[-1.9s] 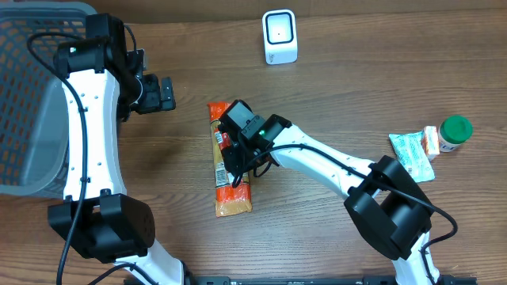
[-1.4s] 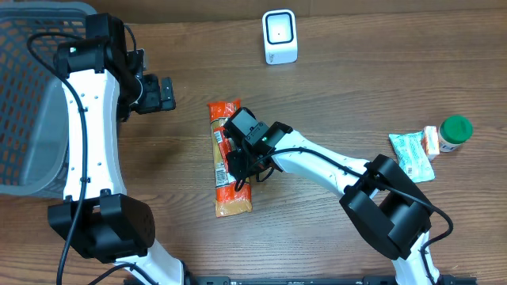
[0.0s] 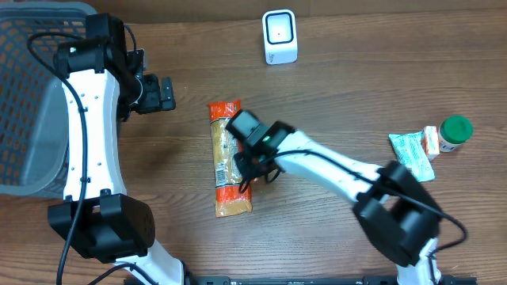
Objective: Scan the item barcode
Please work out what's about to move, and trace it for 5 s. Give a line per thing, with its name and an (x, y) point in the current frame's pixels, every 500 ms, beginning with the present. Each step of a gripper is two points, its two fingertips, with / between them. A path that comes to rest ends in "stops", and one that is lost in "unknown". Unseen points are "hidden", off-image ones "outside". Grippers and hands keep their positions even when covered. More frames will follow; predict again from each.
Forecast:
red stick sachet: (246, 154) (245, 153) (233, 181) (231, 188) (235, 182) stops
robot's right gripper: (249, 170)/(249, 170) (263, 174)/(263, 174) (251, 201)/(251, 201) (250, 193)/(251, 191) (252, 190)/(255, 182) (250, 192)/(257, 175) (253, 189)/(261, 170) (249, 191)/(260, 172) (250, 190)/(263, 175) (251, 189)/(264, 179) (252, 191)/(259, 187)

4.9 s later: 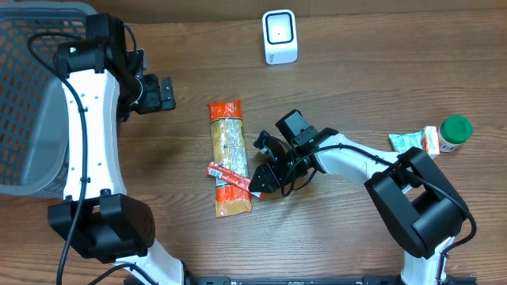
red stick sachet: (235, 180) (236, 181) (236, 180) (244, 177) (251, 172) (255, 168) (258, 163) (296, 161) (321, 154) (324, 145) (325, 141)
robot's right gripper: (251, 191)/(262, 185) (252, 192)/(259, 188) (253, 192)/(260, 190) (252, 192)/(257, 191) (251, 192)/(255, 190) (251, 188)/(258, 187) (258, 182)/(258, 182) (295, 180)/(295, 180) (337, 173)/(338, 173) (336, 160)/(346, 154) (333, 155)/(351, 146)

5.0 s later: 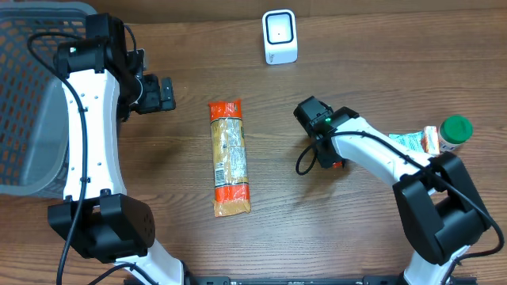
red stick sachet: (325, 141) (325, 140) (325, 140) (329, 138) (333, 131) (336, 88) (341, 25) (318, 8) (293, 36) (301, 38) (302, 35)
robot's right gripper: (333, 155)/(351, 146) (338, 154)/(352, 152) (330, 155)/(344, 153) (330, 154)/(342, 151) (345, 151)/(346, 151) (343, 112)/(343, 112) (352, 27)/(352, 27) (330, 23)/(330, 23) (309, 48)/(309, 48) (313, 52)/(313, 52) (313, 51)/(313, 51)

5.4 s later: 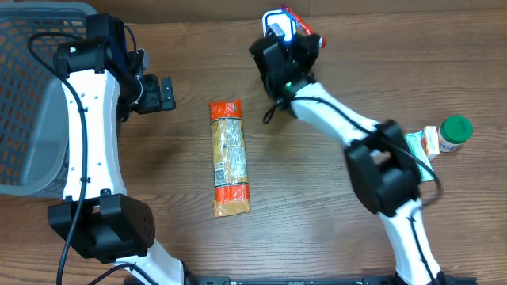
red stick sachet: (303, 25) (332, 63) (361, 101) (384, 131) (381, 133) stops
spaghetti pack with orange ends: (230, 158) (230, 158) (230, 158) (230, 158) (230, 158) (230, 158) (230, 158) (230, 158) (230, 158) (241, 157) (269, 154)
robot's right gripper: (318, 39)/(318, 39) (325, 80)/(325, 80) (378, 133)/(378, 133) (392, 145)/(396, 145) (383, 144)/(400, 143) (301, 141)/(324, 143) (213, 173)/(242, 159) (208, 163)/(243, 149) (200, 137)/(237, 128) (220, 153)/(254, 144) (256, 149)/(291, 142)

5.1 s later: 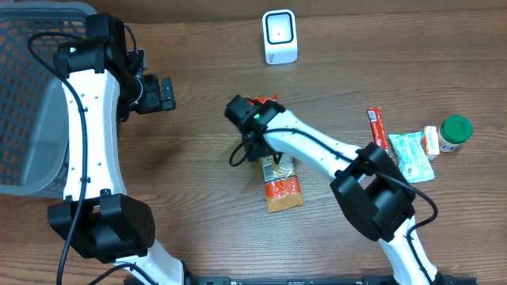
robot's right gripper: (261, 151)/(296, 142) (268, 159)/(302, 148) (265, 159)/(296, 143) (269, 158)/(293, 145) (260, 154)/(289, 140) (265, 156)/(289, 144) (266, 156)/(288, 145) (266, 156)/(288, 145) (273, 149)/(278, 146) stops

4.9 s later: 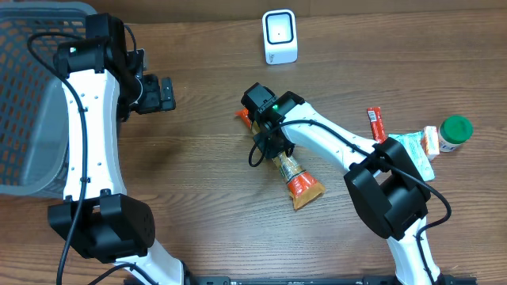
spaghetti pack with orange ends: (280, 154) (281, 130) (280, 68) (267, 31) (257, 22) (256, 18) (255, 14) (261, 13) (273, 13) (314, 65) (349, 115)
robot's right gripper: (273, 150)/(278, 146) (280, 131)/(285, 126) (282, 63)/(288, 56) (261, 32)/(263, 26) (246, 8)/(248, 3) (250, 19)/(250, 14) (250, 16)/(250, 11) (259, 9)/(260, 5) (264, 14)/(266, 9) (315, 50)/(321, 46) (348, 132)/(354, 130)

